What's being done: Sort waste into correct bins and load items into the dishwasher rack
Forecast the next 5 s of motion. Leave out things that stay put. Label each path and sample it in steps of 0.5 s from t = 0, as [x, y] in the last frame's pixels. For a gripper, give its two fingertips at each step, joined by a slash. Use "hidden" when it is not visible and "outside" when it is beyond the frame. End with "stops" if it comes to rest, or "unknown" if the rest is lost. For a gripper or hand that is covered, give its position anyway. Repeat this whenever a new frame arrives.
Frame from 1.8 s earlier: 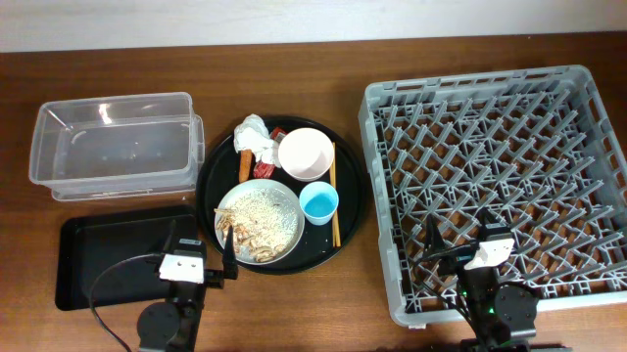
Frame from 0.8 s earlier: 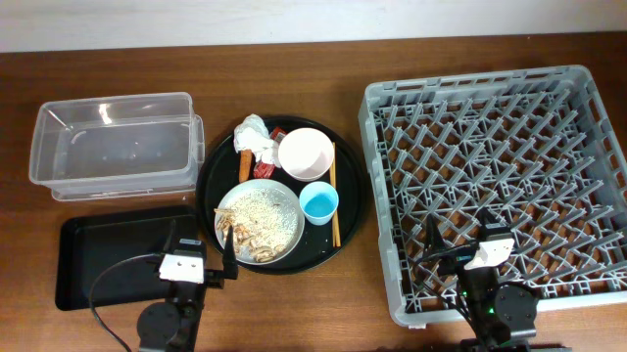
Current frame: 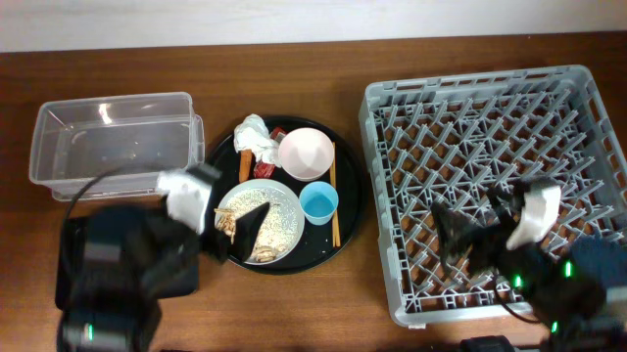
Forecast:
blue cup: [318, 202] [318, 202] [299, 179] [296, 182] [294, 180] [458, 186] [505, 254] [505, 247] hidden hidden [505, 247]
pink bowl: [306, 154] [306, 154] [306, 154] [306, 154] [306, 154] [306, 154] [306, 154] [306, 154] [306, 154] [345, 129] [451, 129]
robot's left gripper: [214, 177]/[265, 206] [283, 200]/[312, 211] [296, 192]/[296, 192] [279, 170]/[279, 170] [280, 171]/[280, 171] [281, 167]/[280, 175] [277, 165]/[283, 173] [218, 165]/[260, 169] [122, 199]/[189, 196] stops
robot's right gripper: [434, 204]/[484, 190] [402, 187]/[443, 186] [401, 197]/[443, 198] [337, 201]/[352, 172] [297, 208]/[303, 180] [449, 208]/[471, 214] [488, 234]/[527, 262] [363, 177]/[397, 172] [325, 155]/[338, 155] [349, 133]/[349, 132] [527, 124]/[527, 124]

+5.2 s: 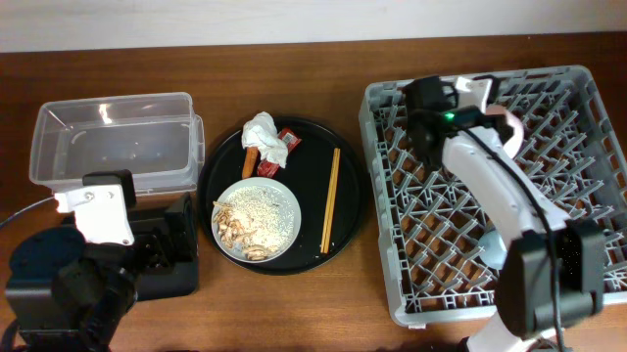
pink bowl: [501, 132] [468, 137] [444, 140] [444, 140] [444, 140] [444, 140] [444, 140] hidden hidden hidden hidden
wooden chopstick: [328, 200] [328, 200] [328, 200] [328, 200] [330, 202] [329, 202] [341, 198] [399, 196] [399, 199] [399, 202] [399, 204]
wooden chopstick: [332, 200] [332, 200] [332, 200] [332, 200] [334, 201] [334, 201] [335, 199] [339, 199] [360, 194] [380, 189] [397, 187]
robot's right gripper: [508, 132]/[509, 132] [432, 147]/[467, 133] [325, 184]/[336, 183] [320, 209]/[321, 209] [323, 197]/[331, 197] [323, 201]/[331, 201] [321, 164]/[321, 164] [369, 178]/[398, 173] [330, 207]/[342, 206] [350, 156]/[350, 156] [376, 172]/[415, 166]

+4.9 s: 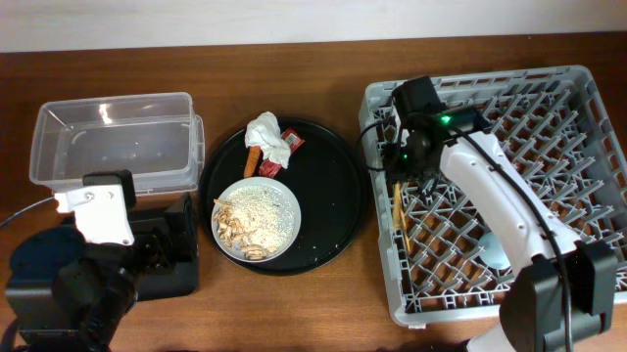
crumpled white napkin: [266, 138] [266, 138] [266, 138] [266, 138] [266, 138] hidden hidden hidden hidden [157, 157] [154, 157]
red wrapper: [281, 153] [281, 153] [281, 153] [281, 153] [281, 153] [281, 153] [285, 155] [286, 156] [288, 157] [275, 156] [205, 149]
robot's left gripper: [121, 201]/[188, 197] [121, 201]/[188, 197] [121, 201]/[189, 197] [121, 201]/[189, 197] [181, 170]/[233, 172] [260, 149]/[287, 152] [272, 138]/[272, 138] [143, 114]/[143, 114] [264, 140]/[292, 150] [282, 149]/[282, 149] [144, 120]/[167, 106]
robot's right gripper: [390, 172]/[413, 169] [381, 210]/[434, 186] [449, 218]/[505, 212] [435, 214]/[486, 210] stops

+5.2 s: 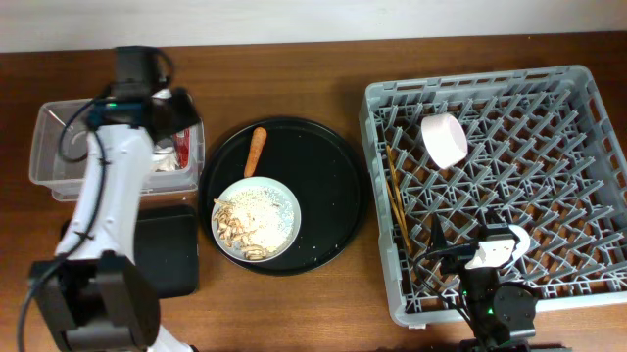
carrot: [255, 153] [230, 173] [197, 201] [166, 238] [144, 272] [138, 267] [139, 268] [142, 270] [145, 272] hidden [144, 272]
grey plate: [256, 220] [256, 220] [257, 221] [258, 221] [258, 221] [257, 220] [243, 221] [208, 227] [172, 234] [146, 245] [152, 235]
rice and food scraps: [252, 224] [252, 224] [253, 225] [254, 225] [254, 225] [252, 224] [238, 226] [204, 234] [169, 242] [140, 260] [144, 261]
robot's left gripper: [166, 121]/[192, 109] [253, 144]/[274, 150] [234, 119]/[244, 121] [136, 244]/[145, 237] [185, 221]/[206, 205] [299, 241]/[309, 246] [294, 227]/[301, 231] [300, 222]/[300, 222] [237, 218]/[237, 218] [199, 221]/[199, 221] [168, 227]/[168, 227]

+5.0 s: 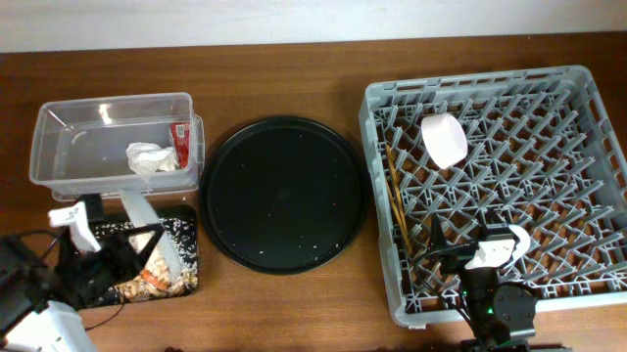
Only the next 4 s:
grey plate: [153, 235] [147, 233] [159, 230] [234, 120] [398, 153] stops
robot's left gripper: [164, 227]/[164, 227] [152, 233]/[152, 233] [163, 229]/[163, 229] [239, 154]/[239, 154] [405, 164]/[405, 164] [374, 152]/[402, 155] [251, 122]/[287, 145] [161, 199]/[222, 220] [196, 217]/[247, 237]

